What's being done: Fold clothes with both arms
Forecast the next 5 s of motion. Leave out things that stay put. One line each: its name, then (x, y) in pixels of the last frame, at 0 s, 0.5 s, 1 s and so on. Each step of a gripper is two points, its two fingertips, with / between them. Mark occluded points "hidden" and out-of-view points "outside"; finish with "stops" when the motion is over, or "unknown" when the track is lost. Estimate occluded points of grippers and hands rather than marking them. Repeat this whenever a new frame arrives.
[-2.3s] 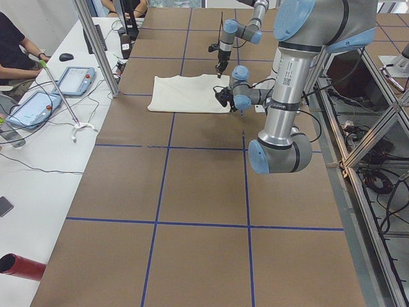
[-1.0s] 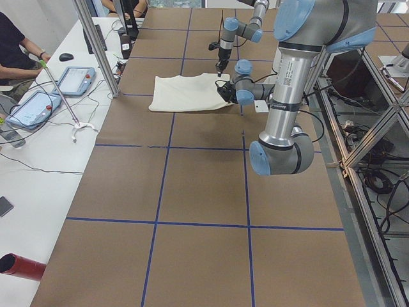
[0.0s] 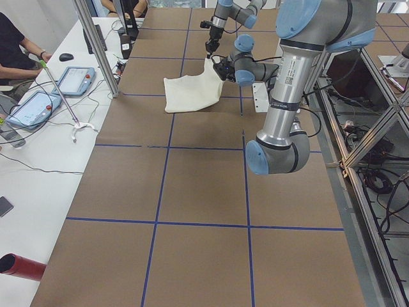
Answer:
cream cloth garment: (195, 91) (188, 93) (183, 94) (180, 94) (177, 94) stops
robot's left gripper: (224, 79)/(224, 79) (202, 84)/(202, 84) (182, 94)/(182, 93) (168, 103)/(168, 103) (166, 105)/(163, 99) (182, 108)/(181, 106) (190, 108)/(190, 108) (190, 105)/(190, 105) (190, 104)/(190, 103) (197, 100)/(197, 100) (205, 99)/(205, 99)
robot's right gripper: (208, 59)/(209, 59) (192, 64)/(192, 64) (177, 71)/(178, 71) (168, 79)/(169, 79) stops

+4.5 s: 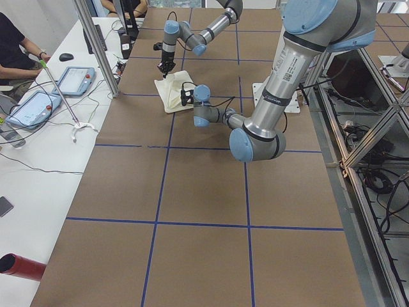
robot's left gripper: (197, 100)/(197, 100) (205, 99)/(205, 99) (202, 101)/(202, 100) (193, 104)/(192, 101) (187, 102)/(186, 99) (185, 102)/(185, 98) (184, 102)/(184, 99) (183, 99)/(182, 96) (182, 90)/(181, 87) (188, 93)/(188, 93) (190, 99)/(190, 99)
robot's right gripper: (165, 79)/(165, 79) (165, 79)/(166, 79) (165, 79)/(166, 79) (161, 76)/(164, 75) (162, 74)/(172, 72) (179, 87)/(182, 86) (168, 89)/(168, 89) (155, 81)/(155, 81) (150, 75)/(150, 75) (150, 69)/(150, 69) (150, 66)/(150, 66)

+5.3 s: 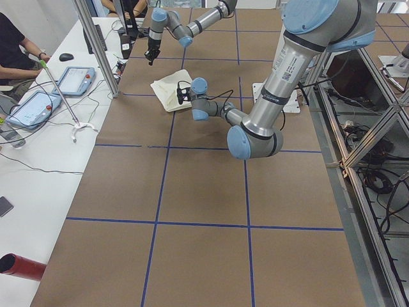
robot's left gripper: (192, 102)/(192, 101) (194, 103)/(194, 103) (183, 114)/(183, 114) (166, 142)/(166, 142) (153, 159)/(153, 159) (158, 170)/(159, 169) (174, 185)/(179, 172) (182, 211)/(189, 189) (186, 230)/(191, 207) (181, 230)/(187, 206) (181, 229)/(188, 205)
robot's right gripper: (151, 66)/(151, 66) (150, 63)/(150, 63) (157, 49)/(157, 49) (169, 34)/(169, 34) (181, 28)/(181, 28) (194, 14)/(194, 14) (204, 12)/(204, 8) (205, 13)/(205, 8) (206, 12)/(206, 7) (206, 8)/(207, 4) (206, 8)/(206, 3)

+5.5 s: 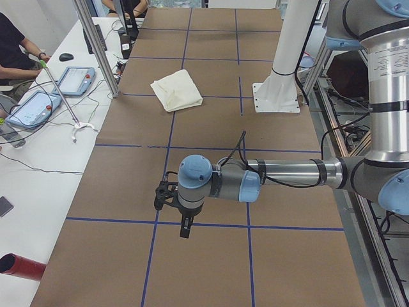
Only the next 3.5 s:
robot's left gripper: (185, 232)/(190, 208) (189, 233)/(191, 209) (191, 229)/(190, 205) (187, 227)/(188, 203) (183, 233)/(186, 208) (184, 234)/(187, 210) (194, 238)/(198, 214) (200, 238)/(203, 213)

